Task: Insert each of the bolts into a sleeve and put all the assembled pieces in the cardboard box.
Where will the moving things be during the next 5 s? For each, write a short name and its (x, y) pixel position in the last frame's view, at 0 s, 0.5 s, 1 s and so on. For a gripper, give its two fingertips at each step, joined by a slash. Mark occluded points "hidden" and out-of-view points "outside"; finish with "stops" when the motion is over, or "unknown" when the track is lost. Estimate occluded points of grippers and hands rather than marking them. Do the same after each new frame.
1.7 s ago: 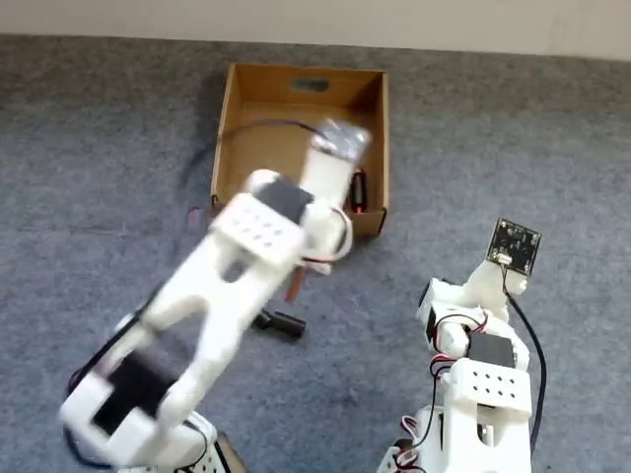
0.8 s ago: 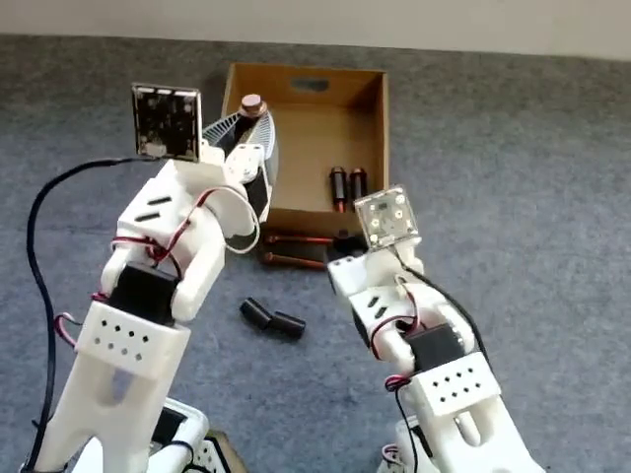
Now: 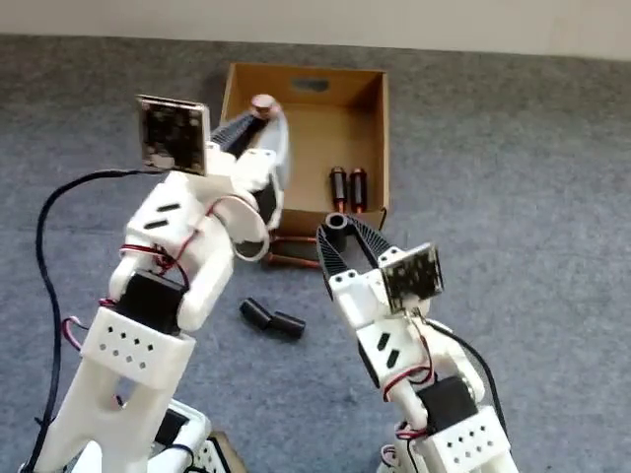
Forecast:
copper bolt: (266, 118) (290, 137) (314, 155) (321, 160) (325, 165) (330, 170) (336, 175) (338, 179) (340, 183) (342, 187) (349, 195)
black sleeve: (336, 230) (338, 232) (340, 234) (339, 238) (339, 240) (339, 241) (339, 241) (340, 241) (341, 241) (345, 241) (358, 236)
left gripper: (254, 111)/(277, 110) (279, 131)/(302, 129) (305, 150)/(326, 147) (312, 155)/(334, 152) (316, 159)/(337, 157) (321, 164)/(343, 164) (327, 168)/(349, 171) (330, 171)/(351, 175) (331, 175)/(353, 178) (334, 179)/(355, 182) (340, 186)/(363, 190)
right gripper: (322, 228)/(350, 219) (325, 230)/(351, 221) (327, 233)/(353, 224) (327, 238)/(352, 229) (326, 239)/(352, 230) (326, 239)/(352, 230) (326, 239)/(352, 231) (327, 239)/(353, 232) (328, 239)/(354, 232) (332, 238)/(358, 230) (346, 234)/(371, 225)

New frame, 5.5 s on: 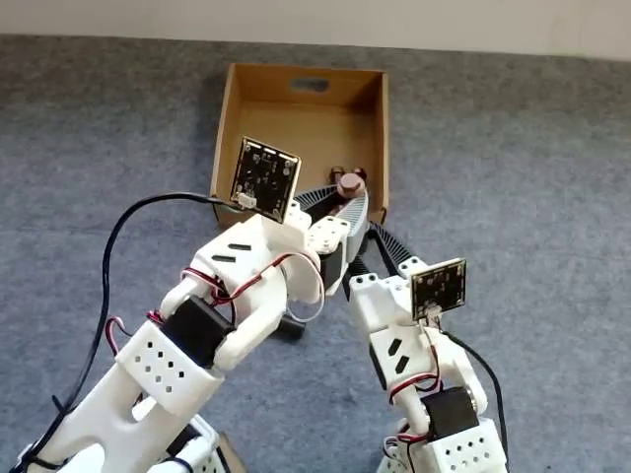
copper bolt: (351, 197) (356, 196) (359, 196) hidden hidden (367, 231) (368, 234) (383, 190) (388, 148) (349, 161) (322, 177)
black sleeve: (359, 236) (362, 236) (364, 236) hidden hidden (366, 233) (368, 237) (383, 192) (396, 147) hidden hidden
left gripper: (342, 188)/(365, 192) (346, 187)/(369, 192) (348, 187)/(373, 194) (348, 190)/(377, 200) (347, 193)/(381, 206) (281, 165)/(309, 169) (180, 244)/(200, 242) (166, 277)/(183, 273) (172, 288)/(187, 282) stops
right gripper: (347, 234)/(372, 226) (350, 233)/(375, 225) (352, 232)/(377, 225) (353, 232)/(379, 224) (354, 231)/(381, 224) (353, 229)/(382, 223) (355, 233)/(384, 228) (367, 188)/(398, 184) (373, 144)/(402, 141) (339, 157)/(361, 156) (313, 170)/(332, 170)

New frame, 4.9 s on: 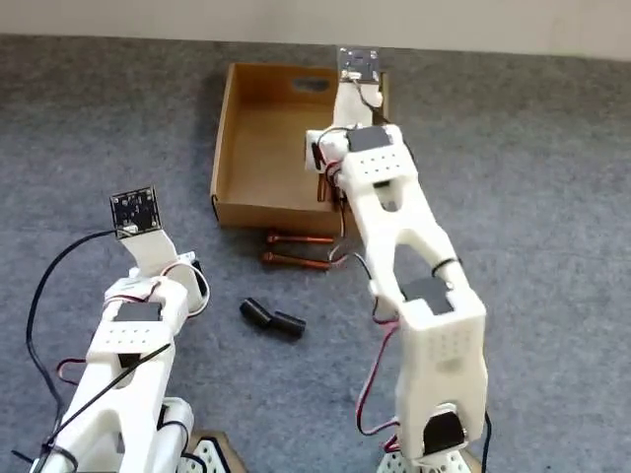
copper bolt: (324, 175) (311, 182) (315, 188) (324, 189) (324, 190) (327, 189) (327, 189) (327, 189) hidden (327, 189) (327, 189)
left gripper: (172, 288)/(187, 282) (173, 288)/(188, 283) (170, 289)/(186, 286) (170, 289)/(186, 286) (170, 289)/(186, 286) (170, 289)/(186, 286) (170, 289)/(186, 286) (170, 289)/(186, 286) (170, 289)/(186, 286) (148, 289)/(163, 282) (138, 290)/(153, 280)
right gripper: (315, 169)/(335, 169) (303, 176)/(320, 176) (307, 183)/(324, 182) (314, 184)/(334, 182) (312, 184)/(335, 182) (322, 169)/(348, 167) (332, 153)/(360, 152) (322, 130)/(353, 128) (314, 210)/(341, 201) (296, 287)/(316, 271) (286, 324)/(302, 305)

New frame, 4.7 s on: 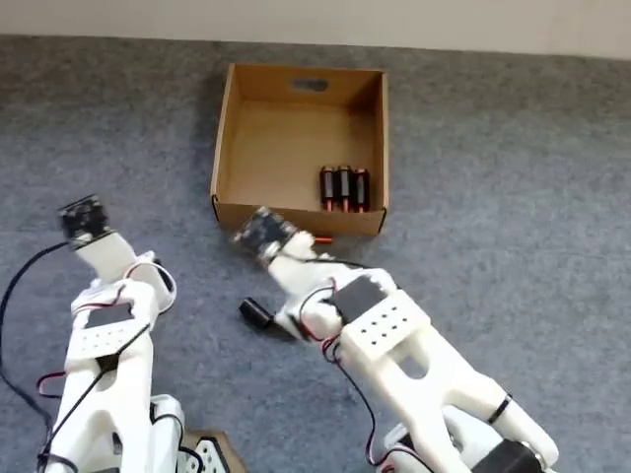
black sleeve: (288, 324) hidden hidden hidden hidden hidden (389, 347) hidden hidden hidden hidden
left gripper: (139, 289)/(154, 280) (137, 290)/(152, 281) (136, 291)/(151, 281) (136, 291)/(151, 281) (136, 291)/(151, 281) (136, 291)/(151, 281) (136, 291)/(151, 281) (150, 289)/(167, 283) (168, 288)/(186, 286) (190, 283)/(209, 285) (223, 264)/(244, 269)
right gripper: (289, 317)/(307, 300) (284, 329)/(298, 309) (283, 333)/(293, 315) (313, 307)/(328, 295) (375, 329)/(393, 324) (377, 337)/(396, 332) (379, 345)/(398, 340) (381, 334)/(401, 330) (384, 318)/(404, 315) (386, 307)/(406, 304) (387, 312)/(407, 309)

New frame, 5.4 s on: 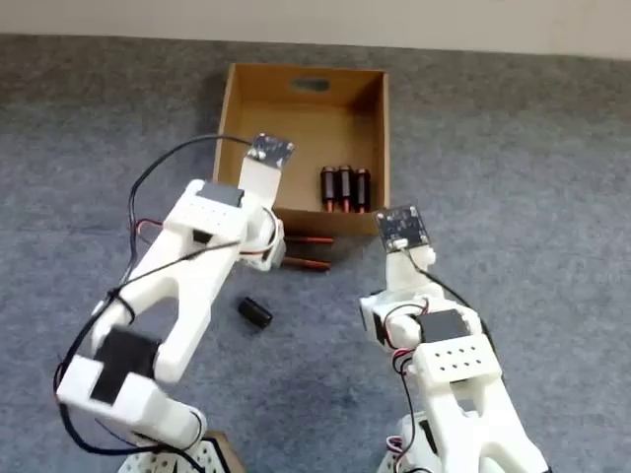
copper bolt: (296, 261) (296, 260) (293, 261) (289, 263) (285, 266) (263, 278) (236, 292) (209, 307) (201, 309) (198, 309) (194, 308)
left gripper: (245, 252)/(266, 258) (255, 249)/(274, 256) (260, 248)/(273, 255) (259, 248)/(270, 256) (256, 248)/(267, 257) (239, 257)/(250, 264) (218, 268)/(229, 272) (197, 279)/(208, 280) stops

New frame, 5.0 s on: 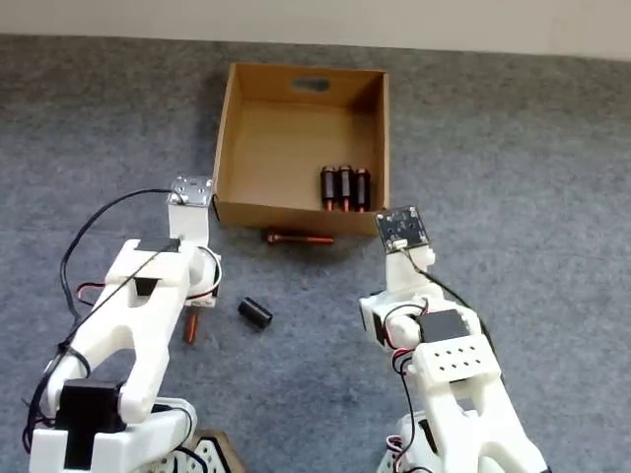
black sleeve: hidden hidden hidden hidden hidden hidden hidden (386, 160) (389, 137) (385, 135) (385, 132)
copper bolt: (194, 308) (205, 301) (216, 294) (227, 287) (223, 280) (221, 275) hidden (322, 104) (332, 94) (337, 97) (346, 101)
left gripper: (193, 281)/(205, 283) (206, 274)/(218, 276) (218, 266)/(230, 270) (231, 259)/(243, 263) (226, 252)/(239, 255) (228, 239)/(242, 242) (259, 190)/(278, 194) (302, 93)/(330, 93) (305, 77)/(339, 76) (305, 80)/(341, 78) (313, 84)/(349, 83)
right gripper: (387, 313)/(408, 310) (387, 313)/(408, 310) (387, 313)/(408, 310) (387, 313)/(408, 310) (387, 314)/(408, 311) (387, 305)/(408, 302) (380, 245)/(404, 241) (372, 159)/(400, 154) (373, 134)/(404, 128) (370, 130)/(401, 124) (370, 128)/(402, 121)

